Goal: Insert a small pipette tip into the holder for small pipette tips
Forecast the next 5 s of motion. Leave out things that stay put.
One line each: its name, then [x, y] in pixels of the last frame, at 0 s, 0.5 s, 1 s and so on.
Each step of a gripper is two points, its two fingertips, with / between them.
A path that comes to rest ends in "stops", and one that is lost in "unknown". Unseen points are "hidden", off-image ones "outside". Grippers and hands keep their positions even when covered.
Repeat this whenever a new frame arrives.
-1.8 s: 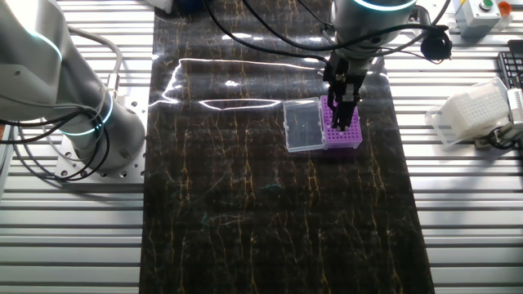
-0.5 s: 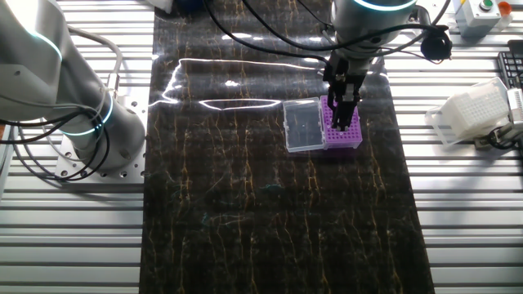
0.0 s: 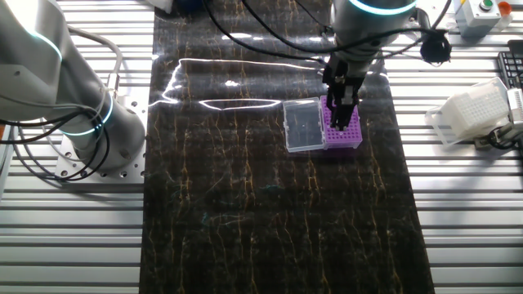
gripper: [331, 86]/[334, 125] [335, 95]/[335, 117] [335, 105]/[335, 107] [333, 106]/[333, 106] [339, 97]/[339, 97] [350, 82]/[350, 82] [357, 72]/[357, 72] [360, 63]/[360, 63] [357, 58]/[357, 58] [360, 54]/[360, 54] [359, 54]/[359, 54]

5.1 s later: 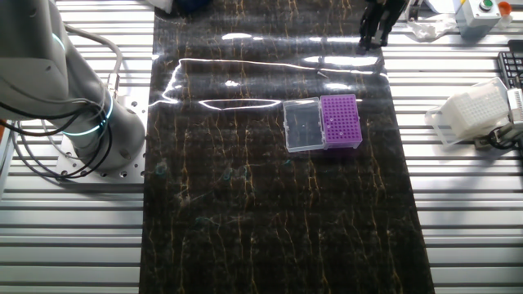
gripper: [359, 54]/[359, 54] [358, 54]/[358, 54] [359, 54]/[359, 54] [359, 54]/[359, 54] [359, 45]/[359, 45] [360, 37]/[360, 37] [356, 41]/[356, 41] [356, 52]/[356, 52] [357, 60]/[357, 60] stops

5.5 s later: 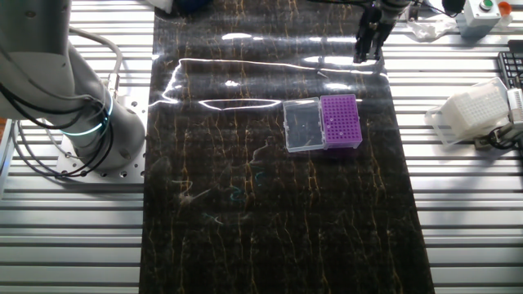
gripper: [356, 64]/[356, 64] [357, 64]/[357, 64] [350, 61]/[350, 61] [331, 60]/[331, 60] [325, 63]/[325, 63] [326, 69]/[326, 69] [325, 70]/[325, 70] [324, 72]/[324, 72] [323, 72]/[323, 72] [322, 72]/[322, 73] [322, 70]/[321, 76]

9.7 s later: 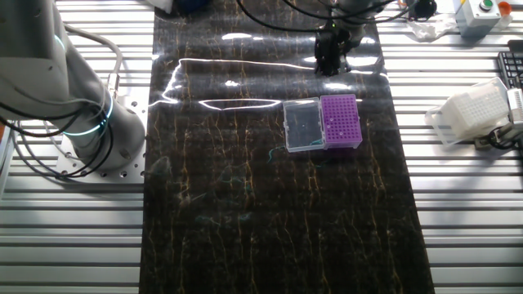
gripper: [319, 76]/[319, 77] [318, 76]/[319, 77] [321, 76]/[321, 77] [323, 75]/[323, 76] [324, 74]/[324, 75] [326, 71]/[325, 72] [324, 66]/[324, 67] [322, 64]/[321, 65] stops

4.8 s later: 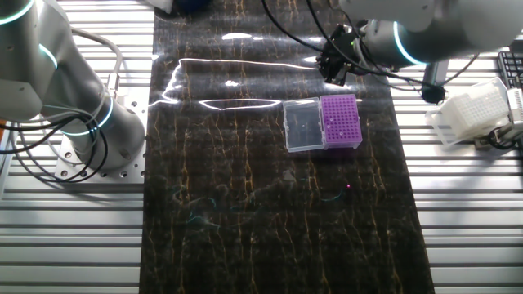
gripper: [318, 66]/[318, 67] [318, 66]/[318, 68] [320, 69]/[321, 70] [324, 70]/[325, 71] [327, 71]/[328, 71] [329, 69]/[330, 70] stops

